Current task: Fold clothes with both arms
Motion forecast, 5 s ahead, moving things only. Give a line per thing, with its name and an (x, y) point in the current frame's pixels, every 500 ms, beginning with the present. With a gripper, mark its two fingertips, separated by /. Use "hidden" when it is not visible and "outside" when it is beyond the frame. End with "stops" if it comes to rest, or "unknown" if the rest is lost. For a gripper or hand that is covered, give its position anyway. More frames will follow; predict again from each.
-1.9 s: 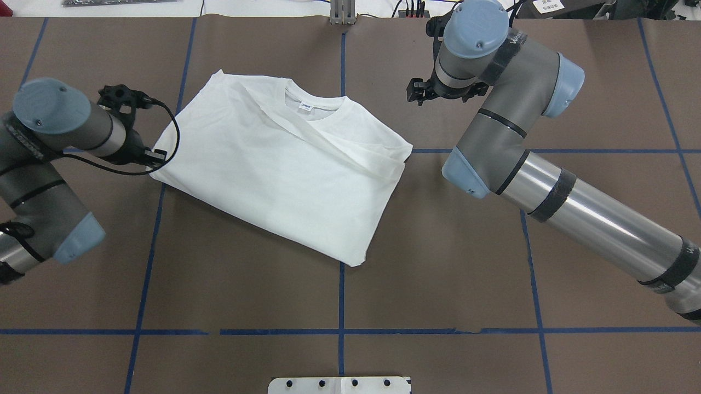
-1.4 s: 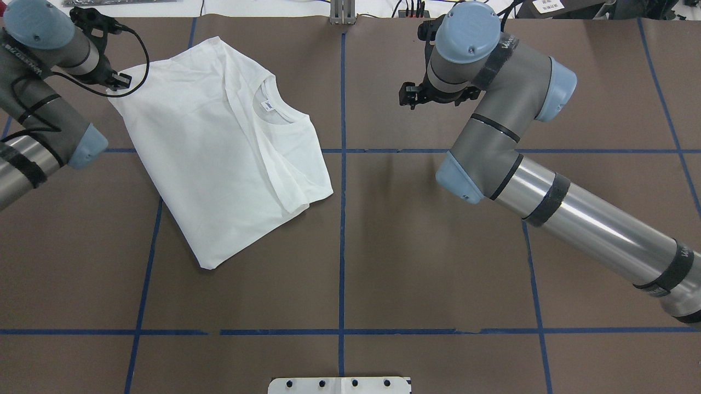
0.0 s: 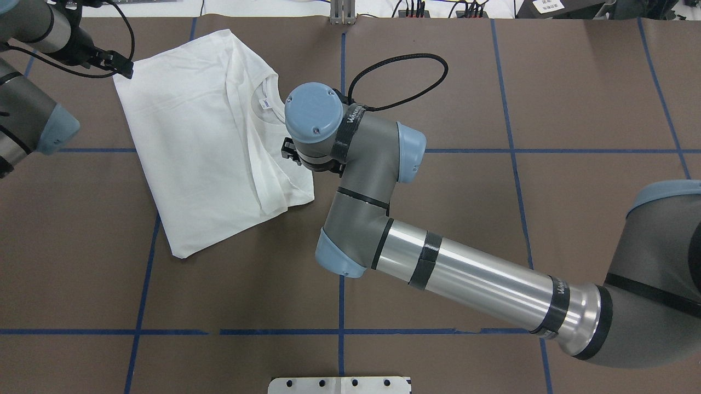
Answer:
white T-shirt: (211, 144) (211, 144) (211, 144) (211, 144) (211, 144) (214, 139) (246, 144) (293, 171) (313, 202) (320, 212) (320, 212)
robot's right gripper: (301, 162)/(340, 173) (293, 177)/(326, 189) (292, 184)/(320, 194) (293, 187)/(313, 194) (297, 191)/(307, 195) (306, 179)/(307, 180) (352, 172)/(354, 172) (398, 210)/(400, 210) (399, 269)/(401, 269) (390, 292)/(393, 293) (380, 269)/(409, 272)

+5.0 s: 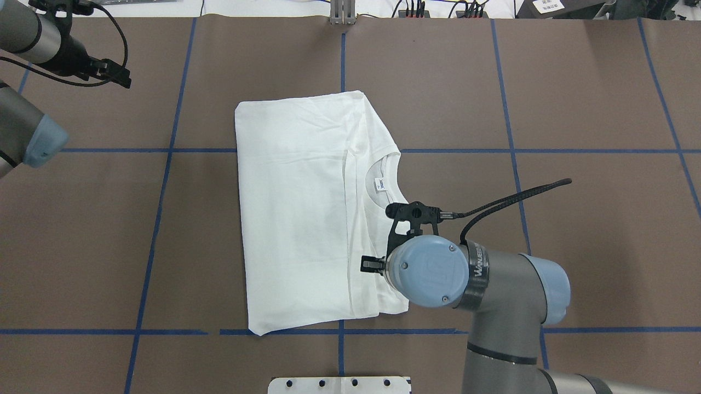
robot's right gripper: (380, 267)/(410, 270) (349, 210)/(392, 213) (324, 186)/(364, 186) (336, 166)/(374, 163) (344, 165)/(381, 160) (357, 168)/(392, 160) (391, 170)/(424, 153) (381, 169)/(417, 153) (342, 208)/(381, 203) (341, 236)/(379, 232) (362, 248)/(401, 243)

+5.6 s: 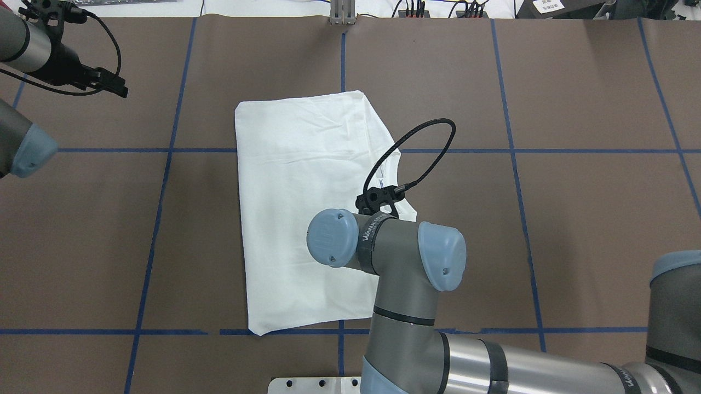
robot's left gripper: (87, 85)/(125, 93) (88, 84)/(126, 92) (78, 122)/(115, 130) (125, 208)/(164, 206) (203, 276)/(242, 262) (237, 306)/(275, 290) (244, 319)/(276, 307) (250, 319)/(273, 311) (263, 315)/(264, 315) stops
robot's right gripper: (401, 257)/(440, 249) (409, 253)/(452, 241) (401, 252)/(446, 246) (410, 253)/(452, 251) (410, 253)/(452, 252) (409, 254)/(451, 253) (409, 253)/(450, 253) (409, 253)/(451, 253) (409, 257)/(450, 258) (396, 271)/(435, 286) (389, 289)/(422, 309)

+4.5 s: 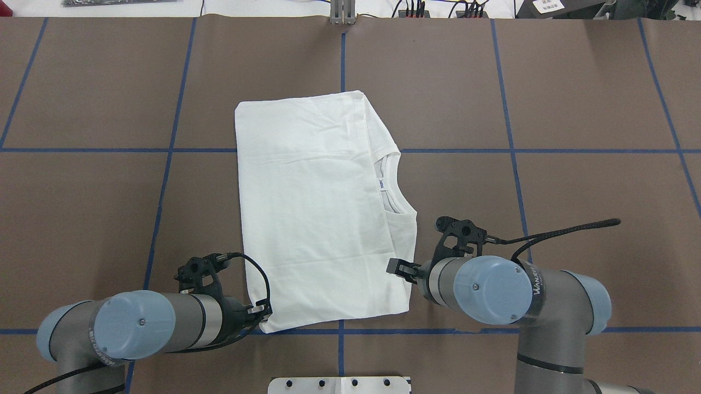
white T-shirt: (320, 212) (320, 212) (320, 212) (320, 212) (320, 212) (321, 213) (323, 228) (325, 257) (323, 244) (321, 230) (320, 219)
robot's left gripper: (264, 315)/(265, 315) (264, 315)/(265, 315) (265, 315)/(265, 315) (265, 315)/(266, 315) (266, 315)/(266, 315) (266, 315)/(267, 315) (268, 324)/(269, 324) (255, 351)/(256, 351) (251, 285)/(251, 285) (236, 217)/(237, 217) (237, 188)/(238, 188)
robot's right gripper: (397, 270)/(436, 284) (389, 288)/(422, 308) (380, 286)/(412, 306) (381, 285)/(411, 303) (390, 289)/(406, 299) (396, 292)/(398, 293) (401, 290)/(404, 292) (417, 321)/(420, 322) (396, 277)/(399, 279) (371, 200)/(374, 201) (358, 164)/(360, 165)

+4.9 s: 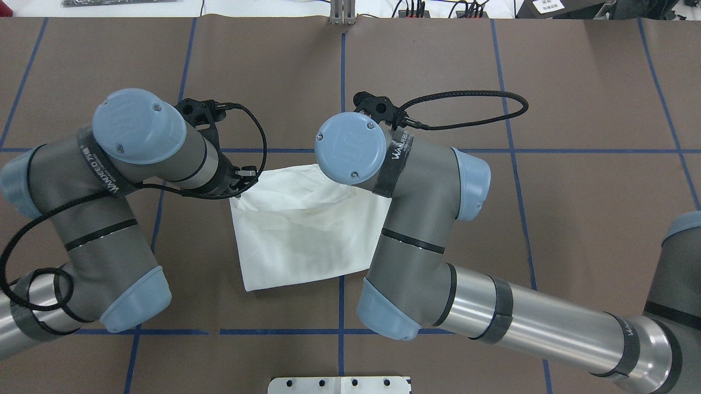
white T-shirt: (320, 222) (320, 210) (320, 207) stops
robot's left gripper: (236, 194)/(237, 194) (241, 174)/(242, 174) (241, 171)/(242, 171) (207, 152)/(246, 150) (194, 146)/(237, 145) (194, 146)/(236, 145) (194, 145)/(237, 145) (202, 154)/(244, 153) (231, 180)/(271, 175) (247, 180)/(272, 176) (252, 183)/(276, 178)
robot's right gripper: (357, 170)/(360, 171) (360, 154)/(362, 155) (354, 152)/(357, 153) (331, 144)/(363, 157) (314, 178)/(354, 188) (325, 182)/(364, 185) (350, 149)/(386, 149) (368, 114)/(405, 112) (365, 103)/(404, 103) stops

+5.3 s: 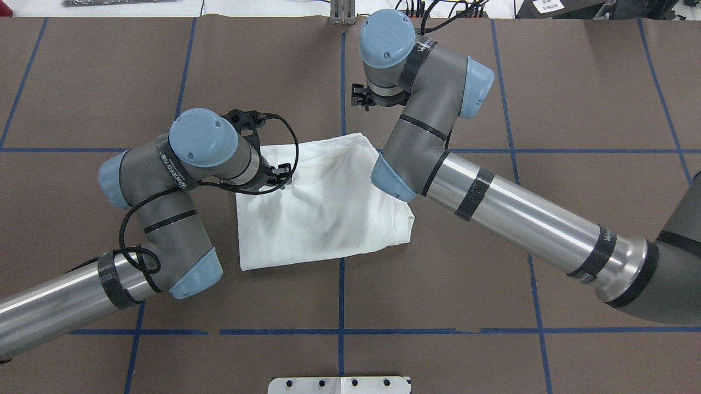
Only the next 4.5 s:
robot's left gripper: (258, 188)/(282, 185) (262, 185)/(285, 182) (238, 156)/(261, 153) (222, 133)/(246, 131) (204, 119)/(228, 119) stops
robot's right gripper: (368, 107)/(408, 107) (369, 107)/(408, 107) (368, 108)/(407, 107) (360, 117)/(399, 118) (336, 137)/(371, 144) (331, 141)/(355, 149) (336, 146)/(352, 152) (345, 149)/(345, 149) (354, 140)/(354, 141) (362, 140)/(362, 140)

